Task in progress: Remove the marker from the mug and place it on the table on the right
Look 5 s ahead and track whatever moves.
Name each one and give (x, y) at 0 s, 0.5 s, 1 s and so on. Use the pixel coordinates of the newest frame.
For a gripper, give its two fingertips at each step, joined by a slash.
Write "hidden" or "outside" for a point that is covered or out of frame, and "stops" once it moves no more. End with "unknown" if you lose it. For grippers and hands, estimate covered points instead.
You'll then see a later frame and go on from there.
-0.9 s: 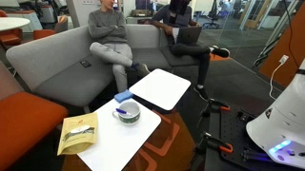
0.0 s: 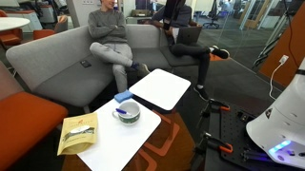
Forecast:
white marker with blue cap: (126, 114) (126, 114) (126, 114) (126, 114) (126, 114) (126, 114) (126, 114) (126, 114) (126, 114) (125, 112) (129, 100)
gripper: (173, 19)/(165, 28) (146, 54)/(144, 66) (139, 72)/(140, 84) (138, 73)/(138, 85) (133, 90)/(135, 100) (134, 101)/(135, 107) (130, 104)/(130, 110) (127, 107)/(127, 113) (125, 111)/(125, 116) (123, 112)/(123, 114) (125, 102)/(125, 104)

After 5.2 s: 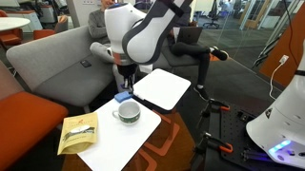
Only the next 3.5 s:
white marker with blue cap: (133, 93) (154, 77) (157, 77) (160, 79) (161, 78) (159, 80) (157, 83) (161, 83)
gripper: (130, 92)/(130, 94) (153, 74)/(152, 76) (157, 73)/(156, 74) (158, 77)/(156, 78) (159, 73)/(158, 74) (160, 79)/(158, 80) (156, 81)/(155, 82) (156, 74)/(150, 78)

